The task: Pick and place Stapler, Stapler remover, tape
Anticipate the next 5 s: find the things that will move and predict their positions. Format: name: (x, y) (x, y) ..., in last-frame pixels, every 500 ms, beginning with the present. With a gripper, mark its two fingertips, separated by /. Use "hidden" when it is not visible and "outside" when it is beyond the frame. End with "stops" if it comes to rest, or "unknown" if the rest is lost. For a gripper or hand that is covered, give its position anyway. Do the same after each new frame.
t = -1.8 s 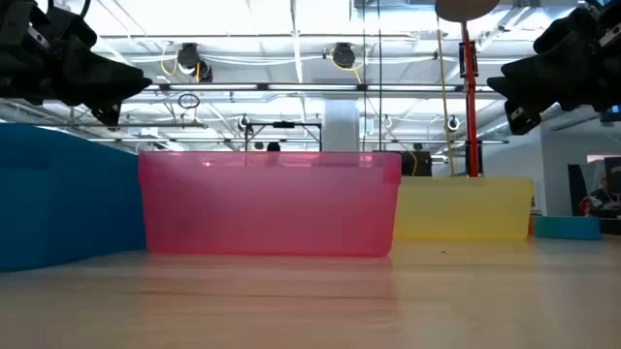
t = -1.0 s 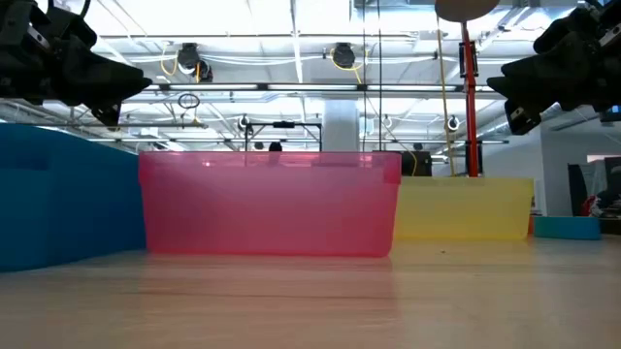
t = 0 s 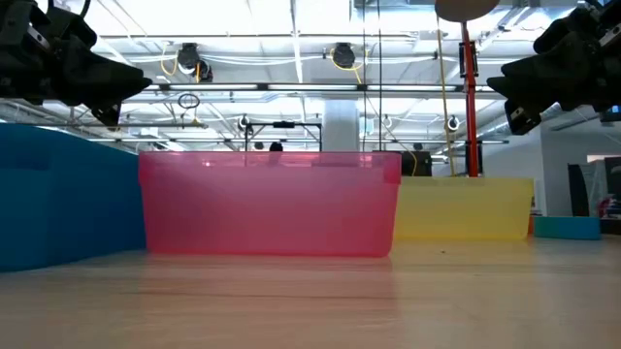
robot's left gripper: (150, 84)/(144, 78) (150, 84)/(144, 78) (152, 82)/(146, 76) (147, 33)/(141, 23) outside (161, 51)/(159, 37) (54, 78)/(60, 70) outside outside outside outside
robot's right gripper: (501, 91)/(492, 101) (499, 59)/(490, 71) (484, 65)/(478, 77) stops

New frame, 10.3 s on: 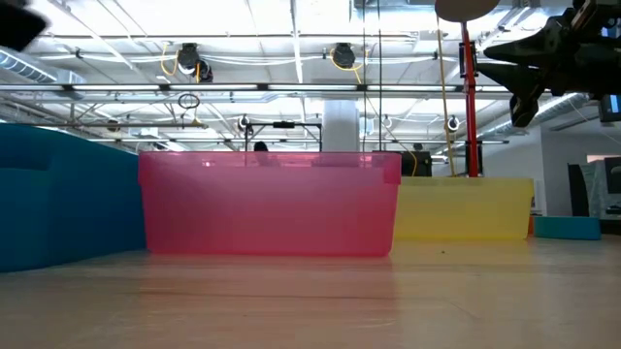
black stapler: (8, 21) (111, 15) (206, 19) (210, 35) (212, 25) (210, 53) (207, 53) (204, 55) (205, 57) (216, 62) (237, 73)
robot's left gripper: outside outside (178, 24)/outside (172, 56)/(182, 35) (183, 30)/(188, 12) (179, 56)/(182, 41) (175, 55)/(177, 39) (174, 57)/(176, 43) (176, 58)/(178, 45) (184, 58)/(186, 45) (192, 87)/(192, 76)
robot's right gripper: (480, 70)/(475, 81) (468, 45)/(463, 57) outside/(387, 2) outside outside outside/(282, 12) outside/(260, 36) outside/(242, 36) outside/(242, 39) (247, 5)/(246, 45) (257, 31)/(258, 65)

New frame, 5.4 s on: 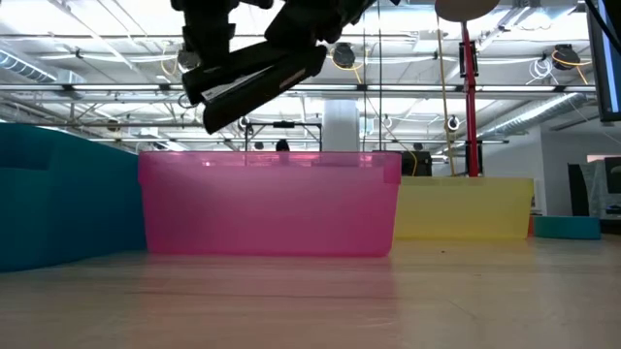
black stapler: (253, 82) (261, 82) (265, 83) (263, 84) (279, 85) (324, 86) (372, 97) (421, 143) (426, 163) (428, 179) (424, 175)
translucent pink bin: (269, 204) (269, 204) (269, 204) (269, 204) (271, 204) (277, 204) stops
robot's left gripper: (224, 82)/(224, 72) (234, 81)/(235, 71) (237, 80)/(237, 70) (237, 80)/(237, 70) (221, 87)/(220, 65) (208, 87)/(208, 68) (221, 83)/(224, 66) (238, 84)/(245, 66) (246, 85)/(255, 70) (246, 78)/(250, 64) (233, 49)/(235, 14)
robot's right gripper: (267, 39)/(267, 72) (284, 56)/(283, 87) (285, 62)/(285, 84) (287, 64)/(286, 79) (296, 83)/(296, 95) (343, 109)/(347, 112) (378, 73)/(386, 75) (425, 138)/(439, 141) (422, 149)/(438, 153) (422, 168)/(438, 170) (427, 158)/(443, 160)

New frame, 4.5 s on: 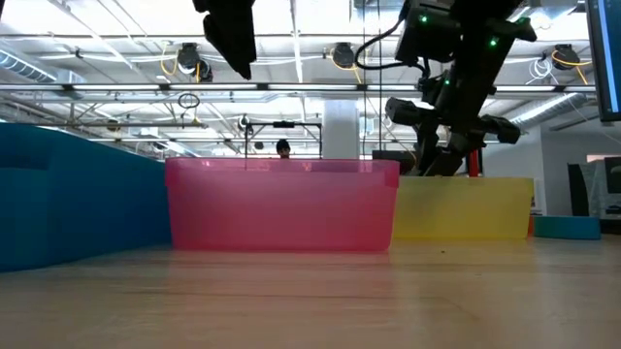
black stapler: (428, 179) (424, 175) (430, 184) (434, 198) (436, 207) (437, 213) stops
robot's left gripper: (246, 78)/(250, 64) (233, 49)/(235, 14) (199, 53)/(195, 6) (195, 53)/(190, 6) (195, 53)/(189, 6) (183, 45)/outside (157, 27)/outside outside outside outside outside
robot's right gripper: (422, 168)/(438, 170) (427, 158)/(443, 160) (426, 168)/(442, 169) (428, 176)/(444, 178) (422, 185)/(447, 190) (410, 144)/(429, 152) (428, 88)/(428, 88) (449, 77)/(449, 77) (454, 82)/(454, 82) stops

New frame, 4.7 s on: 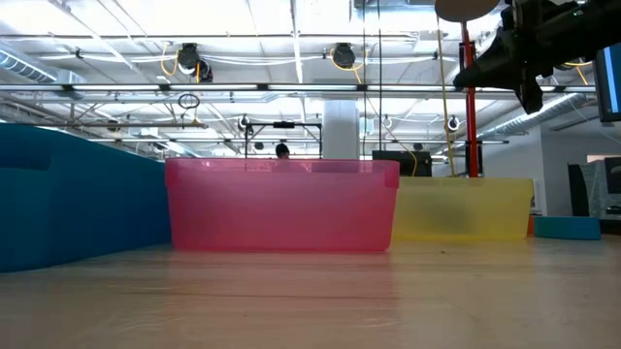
mint green stapler: hidden hidden hidden hidden hidden hidden hidden (225, 3) (314, 9) (320, 17) (326, 25)
robot's left gripper: outside outside outside outside outside outside outside (189, 17)/outside (279, 31)/(278, 18) (286, 43)/(285, 32) (294, 49)/(294, 38)
robot's right gripper: (454, 81)/(454, 81) (454, 81)/(454, 82) (454, 82)/(454, 82) (454, 82)/(454, 82) (454, 82)/(454, 82) (454, 82)/(454, 82) (454, 81)/(454, 81) (445, 7)/(445, 8) (402, 19)/(402, 20) outside/(368, 6) outside/(360, 7)

